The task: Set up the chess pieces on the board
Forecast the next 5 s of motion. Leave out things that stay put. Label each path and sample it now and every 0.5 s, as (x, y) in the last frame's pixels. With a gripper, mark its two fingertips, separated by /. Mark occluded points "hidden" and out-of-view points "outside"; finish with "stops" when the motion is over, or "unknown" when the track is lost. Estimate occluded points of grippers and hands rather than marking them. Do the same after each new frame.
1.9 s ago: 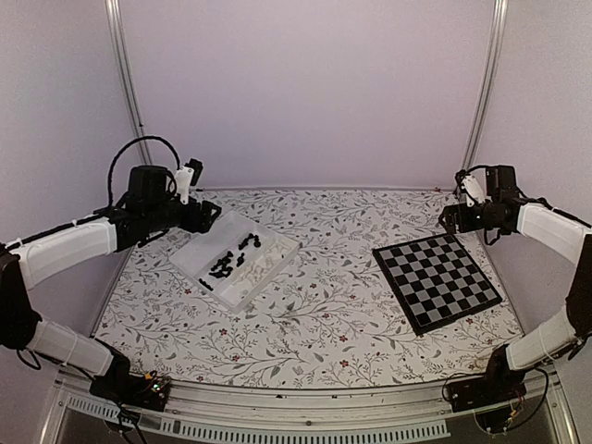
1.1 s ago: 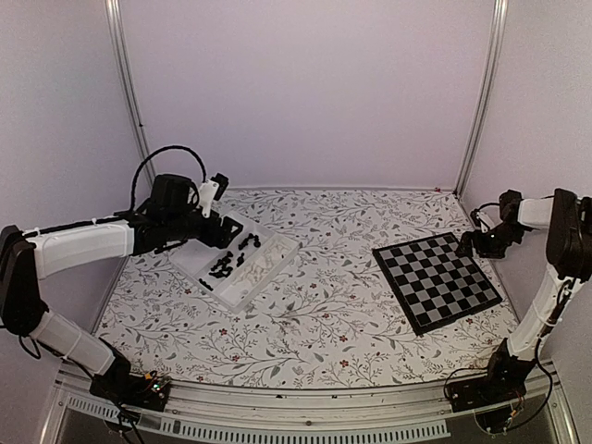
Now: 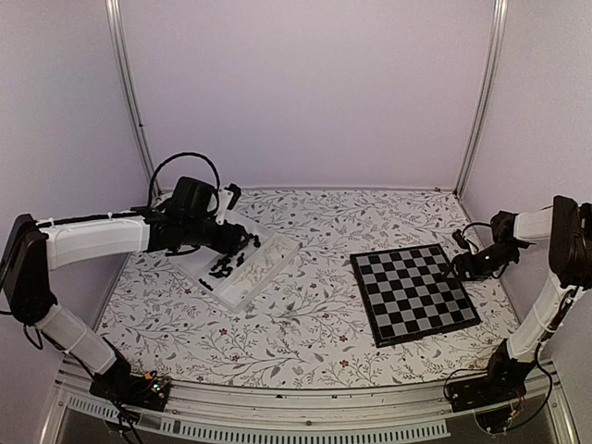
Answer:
black and grey chessboard: (412, 290) (401, 292) (401, 292) (401, 292) (400, 292) (397, 293) (382, 297) (376, 299) stops
white tray of chess pieces: (235, 258) (235, 258) (235, 258) (235, 261) (243, 282) (250, 294) (249, 298) stops
white chess piece: (269, 257) (269, 257) (269, 257) (270, 259) (282, 279) (291, 288) (290, 293) (289, 293) hidden hidden hidden
white chess pawn: (268, 262) (268, 262) (268, 262) (269, 264) (283, 283) (292, 294) stops
white chess piece: (254, 272) (254, 272) (254, 272) (255, 275) (269, 296) (277, 310) stops
white chess piece: (277, 247) (277, 247) (277, 247) (277, 248) (285, 266) (294, 276) hidden hidden hidden hidden hidden
robot's left gripper: (228, 232)/(248, 240) (221, 260)/(235, 266) (220, 270)/(233, 274) (222, 291)/(235, 296) (245, 327)/(257, 333) (251, 319)/(271, 329) (274, 284)/(286, 290) (287, 280)/(297, 286) (289, 287)/(295, 291) (292, 289)/(296, 292) (293, 291)/(295, 293)
robot's right gripper: (443, 278)/(458, 278) (435, 284)/(449, 281) (437, 278)/(451, 274) (437, 279)/(451, 274) (436, 279)/(450, 275) (437, 283)/(450, 279) (422, 301)/(433, 291) (425, 292)/(437, 281) (423, 287)/(437, 276) stops

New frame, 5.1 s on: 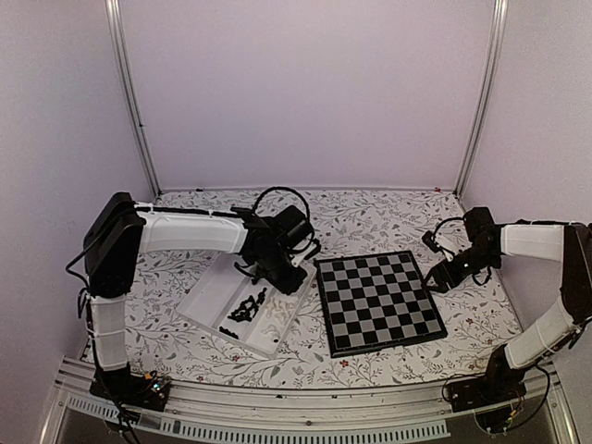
white chess piece: hidden (352, 296) hidden hidden hidden (369, 336) stops
robot's left gripper: (294, 288)/(296, 290) (353, 288)/(355, 290) (367, 331)/(369, 333) (370, 333)/(371, 336) (367, 328)/(374, 341) (335, 271)/(345, 283) (287, 280)/(296, 287) (285, 289)/(292, 294) (288, 288)/(292, 291) (287, 279)/(290, 281) (332, 330)/(334, 332)
robot's right gripper: (423, 286)/(436, 276) (432, 277)/(447, 269) stops

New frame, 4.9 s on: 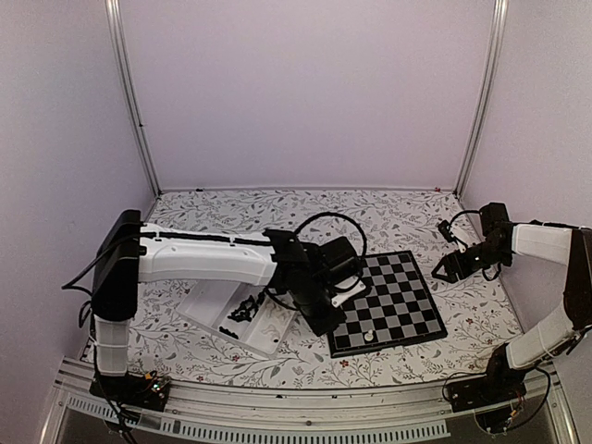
robot's left gripper: (330, 326)/(332, 328) (341, 329)/(343, 331) (340, 329)/(342, 332) (336, 324)/(343, 333) (312, 285)/(325, 299) (271, 283)/(284, 294) (281, 286)/(292, 296) (276, 298)/(285, 307) (277, 306)/(283, 311) (269, 299)/(274, 303) (245, 276)/(259, 282)
robot's right gripper: (433, 274)/(448, 266) (433, 274)/(448, 267) (433, 275)/(448, 267) (433, 275)/(448, 267) (433, 276)/(447, 268) (432, 276)/(447, 269) (432, 278)/(446, 270) (431, 280)/(445, 272) (430, 279)/(444, 271) (385, 260)/(391, 243) (309, 281)/(312, 264)

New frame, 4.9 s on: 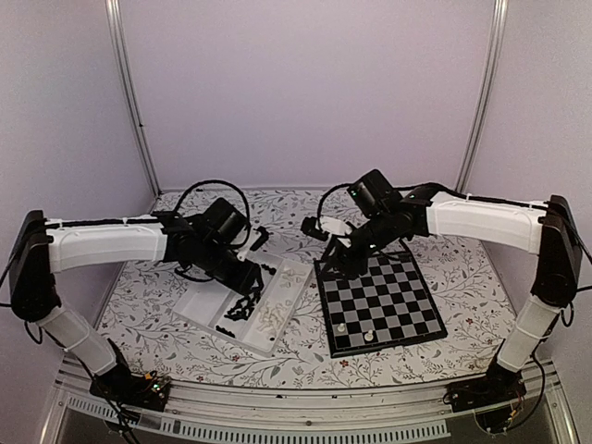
white chess piece: (272, 315) (272, 315) (272, 315) (272, 314) (273, 312) (273, 303) (271, 299) (270, 298) (282, 284) (309, 277) (338, 299)
robot's left gripper: (248, 281)/(262, 288) (225, 269)/(240, 273) (224, 272)/(239, 275) (225, 273)/(240, 276) (227, 279)/(241, 282) (242, 285)/(253, 286) (257, 295)/(264, 294) (265, 298)/(268, 297) (271, 293)/(272, 292) (304, 278)/(307, 279) (334, 298)/(337, 300)
robot's right gripper: (320, 278)/(323, 261) (274, 301)/(278, 287) (270, 318)/(274, 306) (268, 315)/(270, 307) (273, 316)/(275, 312) (276, 298)/(278, 295) (273, 297)/(274, 295) (273, 297)/(274, 295) (278, 300)/(280, 293) (375, 245)/(382, 236) (404, 264)/(414, 254)

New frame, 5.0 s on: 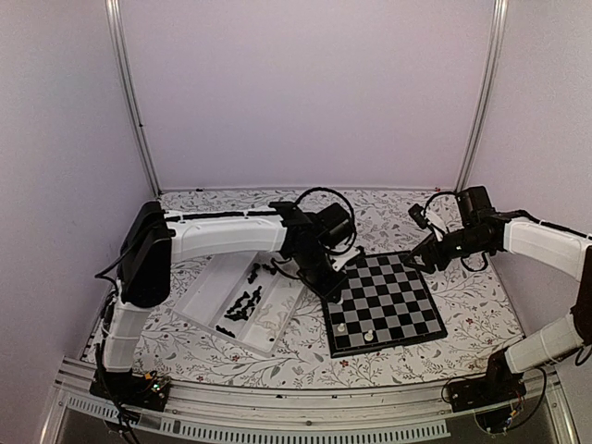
white chess piece: (339, 301) (340, 310) (341, 310) (341, 307) (340, 304) hidden hidden hidden (344, 341) stops
robot's left gripper: (335, 300)/(337, 301) (330, 308)/(337, 314) (332, 304)/(343, 315) (343, 306)/(347, 309) (346, 302)/(349, 304) (347, 333)/(350, 335) (344, 337)/(346, 340) (340, 333)/(349, 344) (293, 270)/(305, 281) (285, 275)/(293, 282) (288, 263)/(297, 271)

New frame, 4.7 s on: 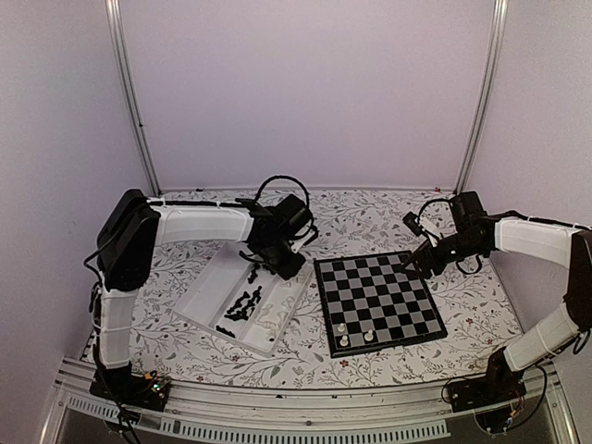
white chess piece: (288, 280) (288, 281) (286, 282) (282, 279) (293, 274) (306, 260) (307, 261) (309, 260) (312, 256) (362, 284) (396, 303)
robot's left gripper: (285, 267)/(294, 274) (289, 268)/(297, 276) (288, 274)/(292, 278) (278, 266)/(282, 270) (286, 271)/(290, 273) (299, 261)/(303, 263) (303, 261)/(307, 262) (304, 263)/(308, 264) (301, 265)/(311, 269) (285, 254)/(297, 261) (278, 250)/(290, 258)
robot's right gripper: (401, 270)/(410, 260) (401, 271)/(410, 262) (401, 272)/(410, 262) (391, 246)/(397, 237) (324, 250)/(330, 242) (308, 258)/(313, 254) (304, 263)/(307, 261) (309, 256)/(311, 254) (314, 253)/(315, 252) (375, 262)/(376, 259) (399, 315)/(399, 311)

